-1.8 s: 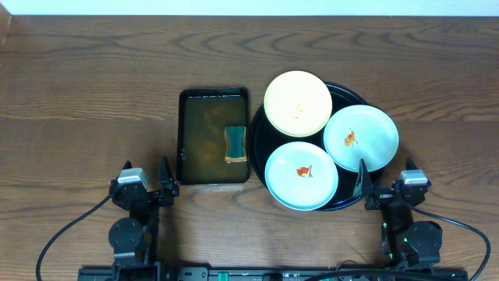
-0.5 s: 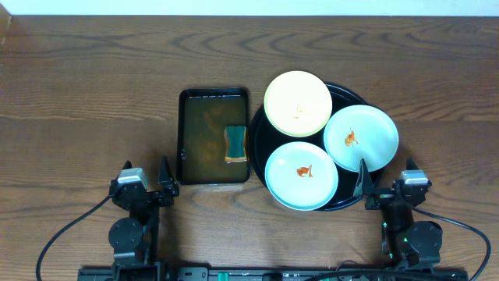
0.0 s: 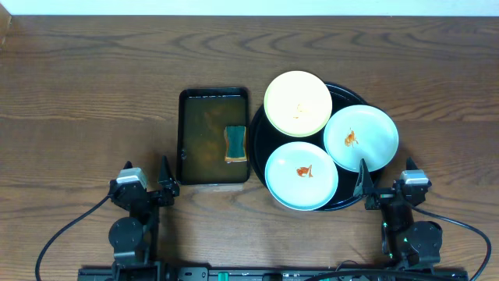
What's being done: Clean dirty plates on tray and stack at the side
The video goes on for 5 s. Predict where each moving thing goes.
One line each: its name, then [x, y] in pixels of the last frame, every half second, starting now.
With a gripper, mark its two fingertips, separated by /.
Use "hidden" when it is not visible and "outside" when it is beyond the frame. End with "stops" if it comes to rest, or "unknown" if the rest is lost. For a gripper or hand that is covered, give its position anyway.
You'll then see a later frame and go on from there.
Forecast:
green and yellow sponge: [235, 144] [235, 144] [235, 144] [235, 144] [235, 144] [235, 144] [235, 144] [235, 144] [235, 144] [235, 143] [231, 125]
robot's left gripper: [132, 163]/[164, 159] [141, 156]/[172, 151] [157, 150]/[185, 144] [157, 143]/[185, 137] [194, 126]/[222, 126] [220, 139]/[245, 143] [223, 143]/[245, 146] [226, 143]/[244, 146] [233, 144]/[244, 146] [235, 145]/[236, 145] [228, 119]/[230, 119]
robot's right gripper: [363, 160]/[406, 159] [358, 160]/[397, 162] [337, 158]/[372, 162] [328, 164]/[359, 169] [331, 179]/[351, 184] [334, 183]/[342, 186] [330, 179]/[336, 181] stops

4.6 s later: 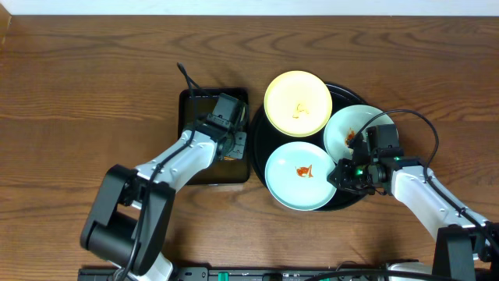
green and yellow sponge: [235, 143] [230, 121] [226, 99] [221, 76] [221, 91] [229, 120] [253, 126] [294, 148] [317, 167] [307, 166] [284, 151]
robot's left gripper: [233, 144]/[235, 144] [226, 116]/[227, 116] [222, 96]/[223, 96] [217, 81]/[218, 81] [219, 106]/[221, 106] [228, 125]/[230, 125] [249, 121]/[250, 121] [304, 140]/[305, 140] [317, 171]/[318, 171] [303, 163]/[304, 163] [282, 155]/[284, 155]

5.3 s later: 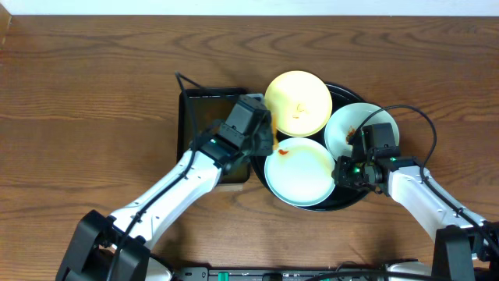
green and yellow sponge: [269, 130] [226, 131] [212, 131] stops
light blue plate: [300, 172] [298, 175] [306, 174] [317, 163] [320, 157] [322, 152] [319, 131] [333, 118] [398, 110] [432, 122] [435, 137]
robot's left gripper: [265, 134]/[266, 134] [211, 127]/[213, 126] stops
robot's right gripper: [333, 174]/[336, 175] [331, 180]/[331, 180] [338, 176]/[338, 176] [353, 151]/[353, 151] [354, 149]/[354, 149] [356, 138]/[356, 138] [347, 112]/[347, 112] [359, 109]/[359, 109] [440, 118]/[440, 118] [491, 154]/[491, 154] [461, 141]/[469, 152]

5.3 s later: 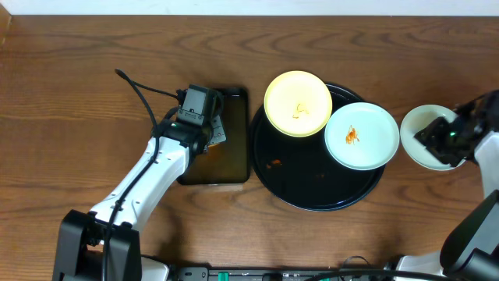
green and yellow sponge: [212, 131] [212, 131] [212, 131] [224, 127] [259, 136] [307, 158] [321, 168] [306, 169] [299, 145] [266, 134] [231, 124]
light blue plate: [362, 136] [362, 136] [362, 138] [345, 147] [327, 156] [320, 159] [316, 164] [314, 168] [315, 166] stops
robot's left gripper: [210, 129]/[212, 129] [210, 129]/[212, 129] [210, 129]/[212, 129] [215, 128]/[217, 128] [261, 132]/[263, 132] [311, 161]/[312, 162] [323, 170]/[324, 171] [304, 171]/[306, 171] [295, 148]/[297, 148] [243, 128]/[245, 128] [220, 122]/[221, 122]
robot's right gripper: [414, 138]/[425, 148] [390, 147]/[402, 154] [392, 154]/[392, 154] [379, 150]/[379, 150] [355, 164]/[355, 164] [351, 166]/[351, 166] [348, 173]/[348, 173] [348, 175]/[348, 175] [351, 170]/[351, 170] [356, 160]/[356, 160] [357, 156]/[366, 157]

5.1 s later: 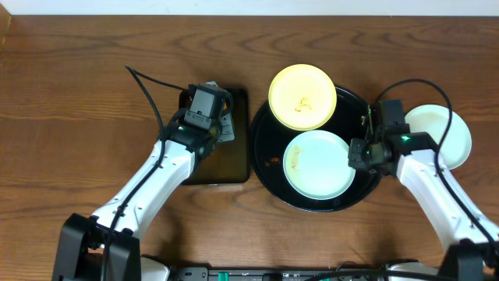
light blue plate: [319, 165] [317, 164] [324, 151] [334, 130] [333, 125] [345, 123] [400, 120] [432, 128] [434, 133] stops
robot's right gripper: [355, 158]/[363, 159] [350, 167]/[350, 167] [354, 155]/[354, 155] [363, 117]/[363, 117] [372, 111]/[372, 111] [381, 116]/[381, 116] [443, 126]/[443, 126] [481, 156]/[481, 157] [407, 112]/[418, 119] [339, 107]/[351, 110] [331, 112]/[331, 113]

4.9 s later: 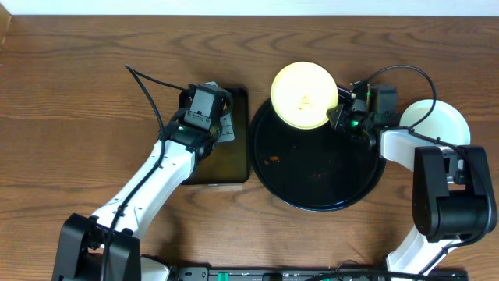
green and yellow sponge: [222, 122] [230, 119] [271, 114] [311, 138] [307, 143] [289, 140] [249, 133] [210, 126] [203, 125] stops
yellow plate: [304, 95] [300, 123] [306, 140] [301, 144] [301, 145] [303, 143] [315, 131] [327, 119] [336, 126] [344, 138] [346, 140]
robot's left gripper: [220, 122]/[221, 122] [224, 120]/[225, 120] [273, 117]/[274, 117] [309, 141]/[310, 141] [314, 151]/[315, 151] [290, 143]/[291, 143] [253, 127]/[255, 127] [203, 122]/[204, 122] stops
robot's right gripper: [329, 112]/[334, 113] [329, 127]/[329, 127] [339, 144]/[339, 144] [333, 145]/[333, 145] [333, 146]/[333, 146] [334, 147]/[334, 147] [338, 129]/[338, 129] [364, 103]/[364, 103] [350, 98]/[350, 98] [367, 111]/[377, 109] [378, 139]/[388, 142]

